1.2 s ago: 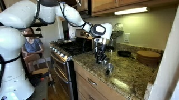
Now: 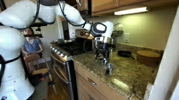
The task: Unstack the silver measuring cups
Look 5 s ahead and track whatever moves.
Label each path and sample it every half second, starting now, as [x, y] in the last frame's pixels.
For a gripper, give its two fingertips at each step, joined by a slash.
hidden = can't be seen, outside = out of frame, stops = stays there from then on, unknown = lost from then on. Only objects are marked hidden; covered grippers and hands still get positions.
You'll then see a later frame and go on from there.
small silver measuring cup: [104, 61] [104, 60] [105, 60] [105, 60] [105, 60] [105, 60] [105, 59] [105, 59] [105, 58] [104, 57] [103, 56]
gripper: [96, 60]/[103, 62] [97, 60]/[103, 63] [98, 62]/[101, 63] [98, 62]/[101, 63] [99, 61]/[101, 62] [99, 60]/[101, 61] [99, 59]/[102, 59] [99, 58]/[101, 59] [99, 58]/[101, 58] [99, 57]/[102, 58] [98, 56]/[101, 56]

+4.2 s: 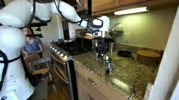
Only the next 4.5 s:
small silver measuring cup: [105, 58] [103, 57] [102, 56] [100, 54] [97, 54] [96, 53] [95, 54] [94, 55] [93, 57] [92, 58]
gripper: [99, 58]/[101, 58] [99, 57]/[101, 57] [98, 55]/[100, 56] [96, 55]/[99, 55] [94, 54]/[97, 54] [93, 54]/[95, 55] [92, 54]/[94, 55] [90, 55]/[93, 56] [90, 57]/[93, 58] [89, 58]/[93, 59]

